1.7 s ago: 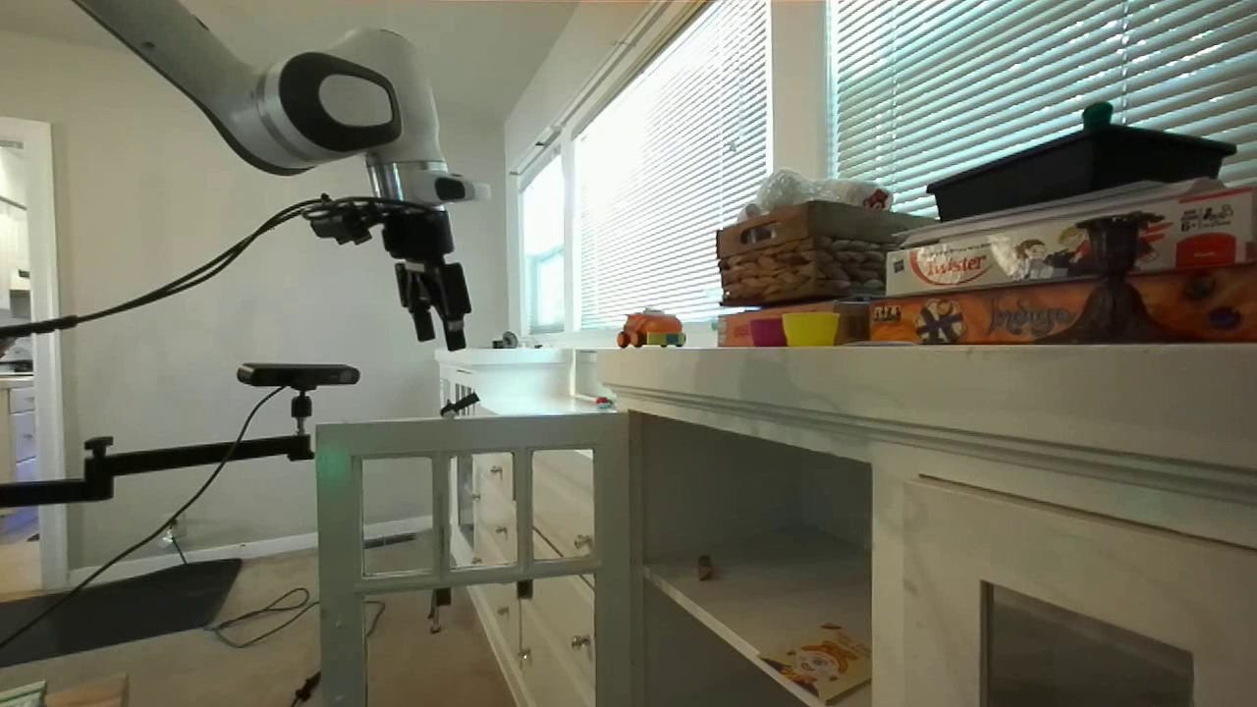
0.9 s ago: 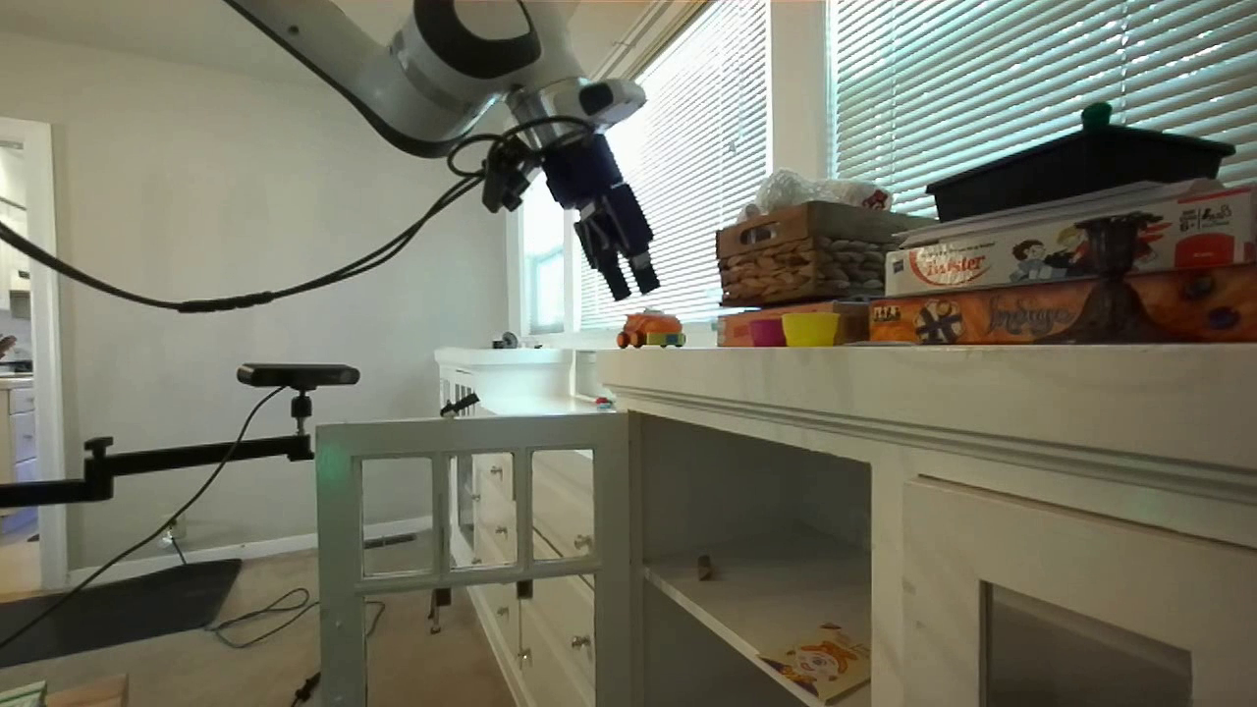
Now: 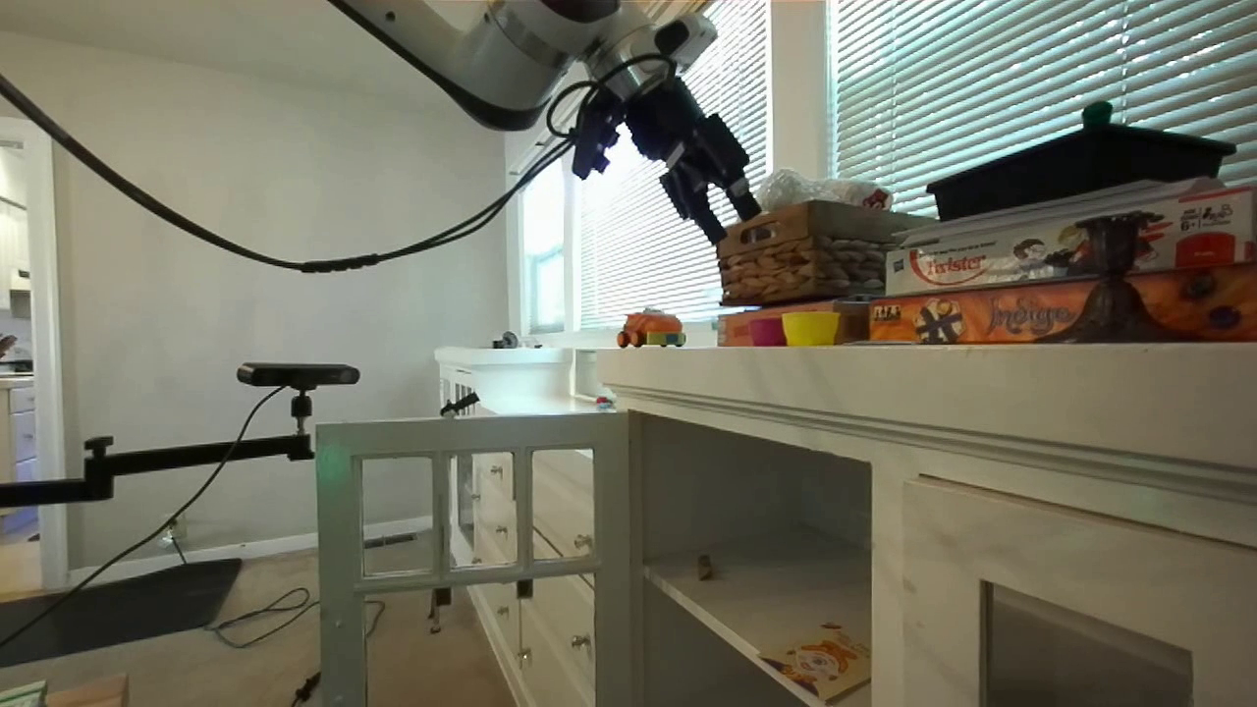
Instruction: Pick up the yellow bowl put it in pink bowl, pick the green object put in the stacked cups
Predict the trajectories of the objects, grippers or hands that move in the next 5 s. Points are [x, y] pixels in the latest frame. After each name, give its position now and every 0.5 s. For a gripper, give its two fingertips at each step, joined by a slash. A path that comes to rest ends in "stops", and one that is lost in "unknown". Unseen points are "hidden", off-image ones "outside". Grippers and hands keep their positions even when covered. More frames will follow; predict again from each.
yellow bowl: [809, 330] [809, 330] [809, 330] [809, 330] [809, 330] [809, 330] [808, 321] [806, 307] [789, 297] [770, 289] [771, 298]
gripper: [753, 217]/[723, 239] [766, 219]/[733, 239] [812, 249]/[770, 261] [829, 272]/[782, 279] [840, 291]/[790, 296] [844, 307]/[793, 311] [839, 329]/[799, 330] [837, 316]/[804, 318] [811, 272]/[780, 276] [795, 289]/[766, 291] [797, 300]/[768, 301]

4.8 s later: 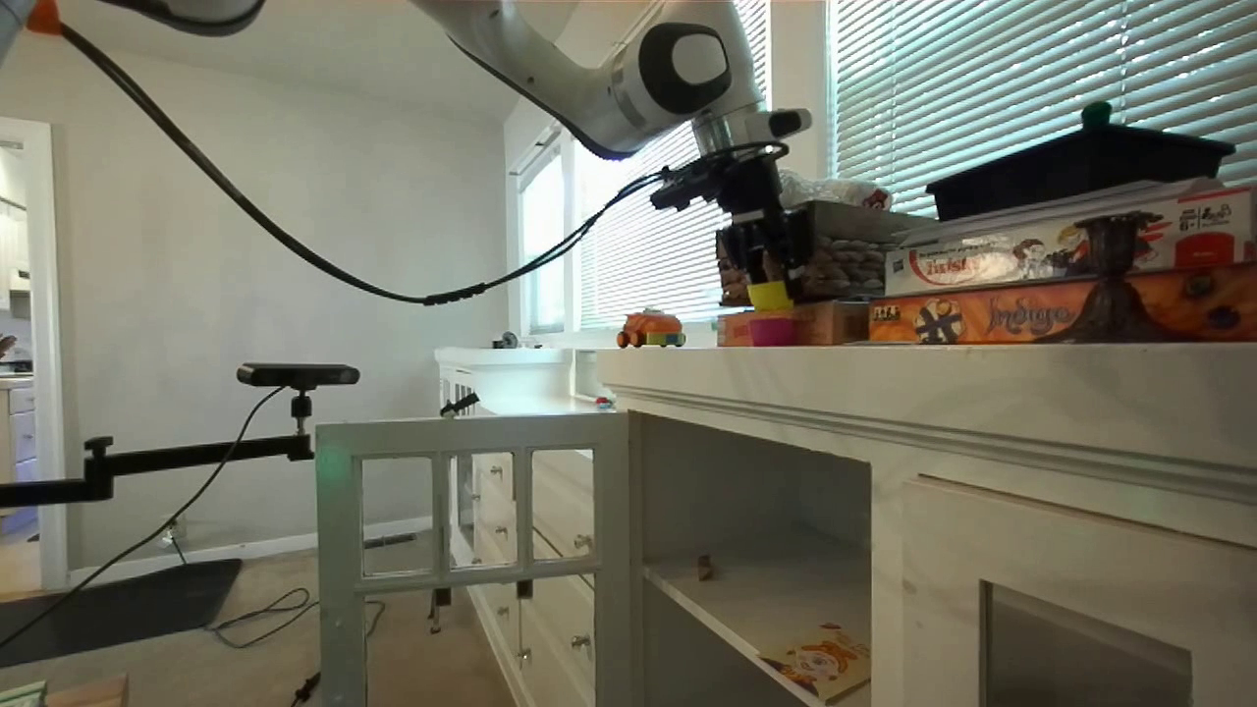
gripper: [796, 297]/[768, 298] [795, 301]/[767, 301] [791, 306]/[762, 306] [791, 311]/[763, 311] [796, 307]/[757, 307] [793, 274]/[744, 279] [831, 110]/[771, 142] [945, 21]/[868, 76] [998, 29]/[918, 82] [999, 37]/[920, 89] [1023, 63]/[941, 104]

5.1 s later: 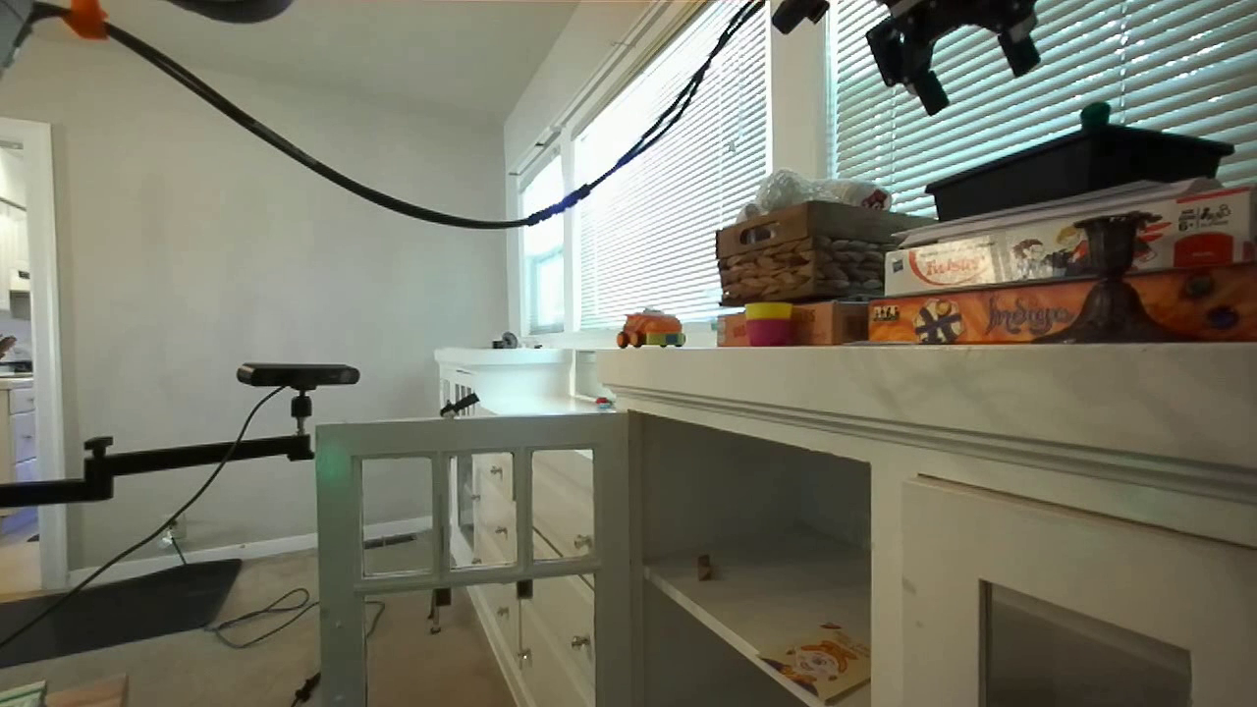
gripper: [1028, 69]/[945, 108] [1033, 94]/[951, 128] [1043, 109]/[959, 141] [1058, 101]/[972, 136] [1062, 135]/[977, 165] [1065, 151]/[979, 178] [1062, 165]/[987, 186] [1039, 183]/[1010, 190] [1024, 174]/[1024, 174] [1022, 145]/[1022, 145] [969, 80]/[969, 80]

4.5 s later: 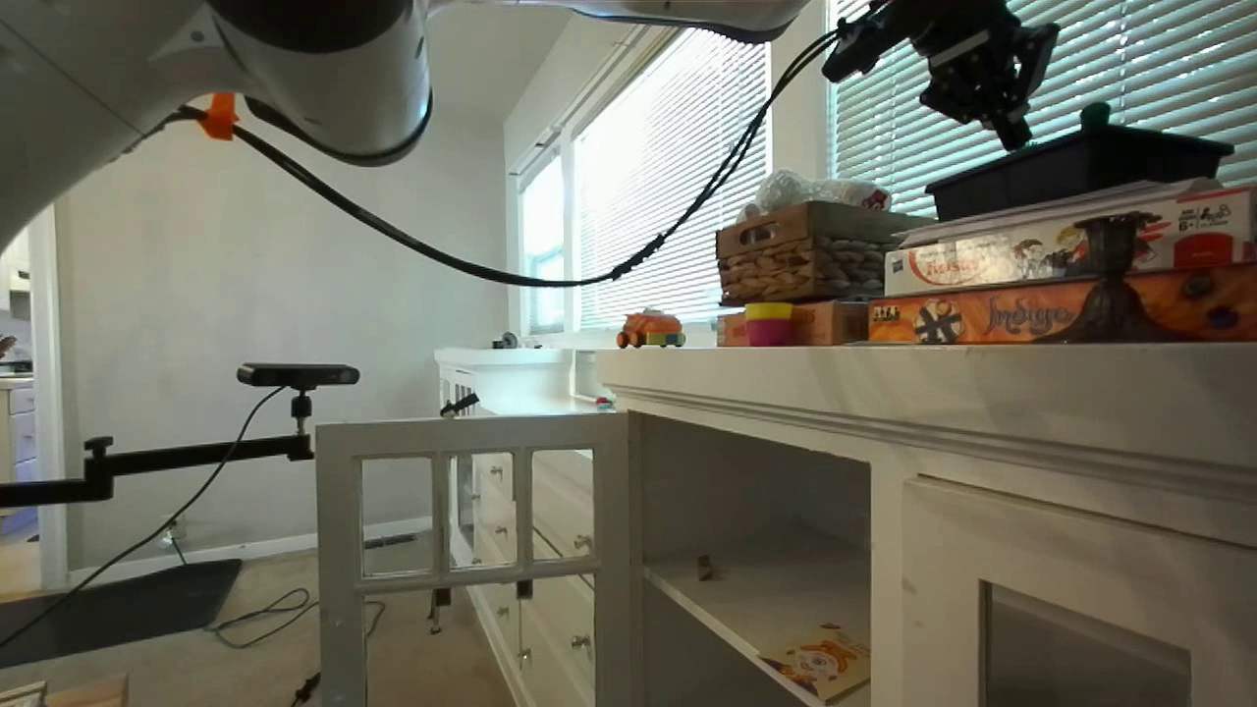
green fuzzy ball: hidden hidden [864, 124] [805, 159] [774, 222] [767, 259] [764, 283] [761, 295] [770, 312] stops
gripper: [1021, 140]/[1021, 141] [962, 79]/[961, 80] [854, 104]/[854, 104] [809, 142]/[809, 143] [780, 206]/[780, 206] [773, 245]/[773, 245] [769, 271]/[768, 271] [765, 279]/[759, 279] [777, 278]/[739, 277] [758, 243]/[698, 244] [710, 211]/[648, 219]

